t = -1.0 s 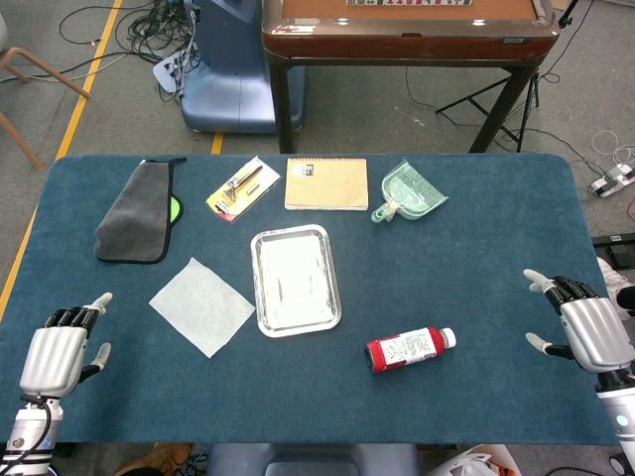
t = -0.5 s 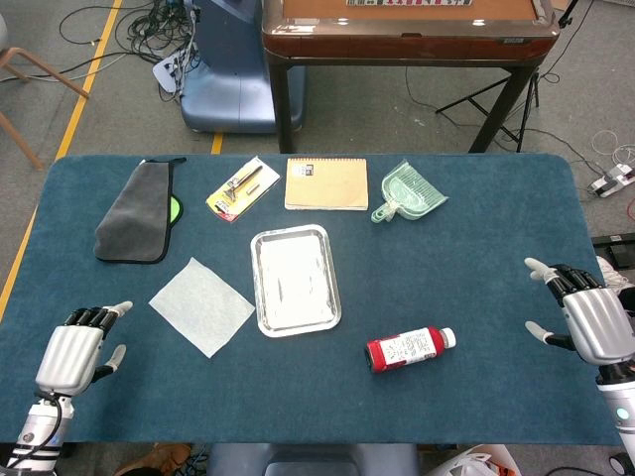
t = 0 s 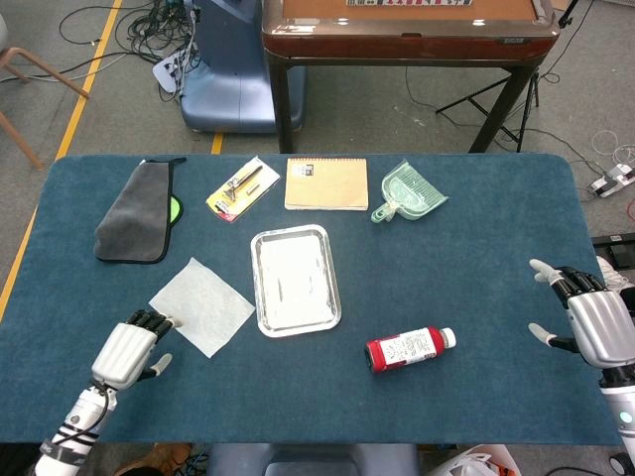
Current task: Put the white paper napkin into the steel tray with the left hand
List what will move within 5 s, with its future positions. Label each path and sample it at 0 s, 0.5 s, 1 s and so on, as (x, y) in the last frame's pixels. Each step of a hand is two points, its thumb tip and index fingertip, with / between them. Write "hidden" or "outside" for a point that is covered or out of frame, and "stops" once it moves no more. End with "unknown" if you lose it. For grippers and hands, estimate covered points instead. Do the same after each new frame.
white paper napkin: (201, 306) (201, 306) (201, 306) (201, 305) (201, 301) (216, 286) (253, 256) (309, 285) (292, 278) stops
left robot hand: (169, 356)/(179, 323) (192, 363)/(204, 331) (206, 358)/(215, 327) (206, 344)/(212, 315) (206, 329)/(210, 307) (220, 304)/(226, 281) (255, 250)/(265, 229) (298, 296)/(311, 271) (286, 297)/(295, 274) (280, 296)/(290, 274) (282, 302)/(291, 284)
right robot hand: (530, 325)/(531, 262) (533, 328)/(535, 263) (535, 329)/(538, 265) (537, 330)/(540, 266) (538, 329)/(542, 265) (541, 330)/(546, 265) (542, 330)/(547, 266) (544, 331)/(549, 266) stops

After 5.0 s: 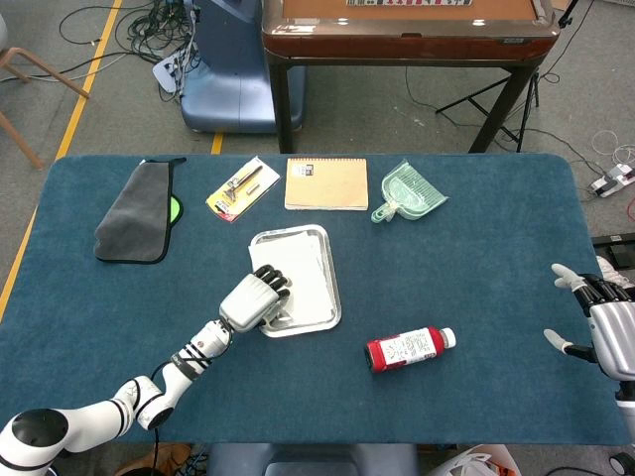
left robot hand: (282, 302)/(291, 284) (273, 310)/(284, 290) (258, 291)/(273, 267) (265, 290)/(269, 266) (270, 287)/(272, 269) (272, 287)/(274, 270) (281, 292)/(285, 273) (283, 291)/(287, 270) (262, 282)/(270, 253) (187, 276)/(192, 238) (131, 306)/(133, 262)
right robot hand: (546, 331)/(553, 266) (543, 330)/(550, 265) (541, 330)/(548, 265) (543, 330)/(550, 265) (546, 331)/(554, 265) (548, 331)/(557, 265) (552, 332)/(562, 267) (554, 333)/(565, 267) (554, 334)/(564, 268) (546, 334)/(550, 268) (532, 339)/(528, 275)

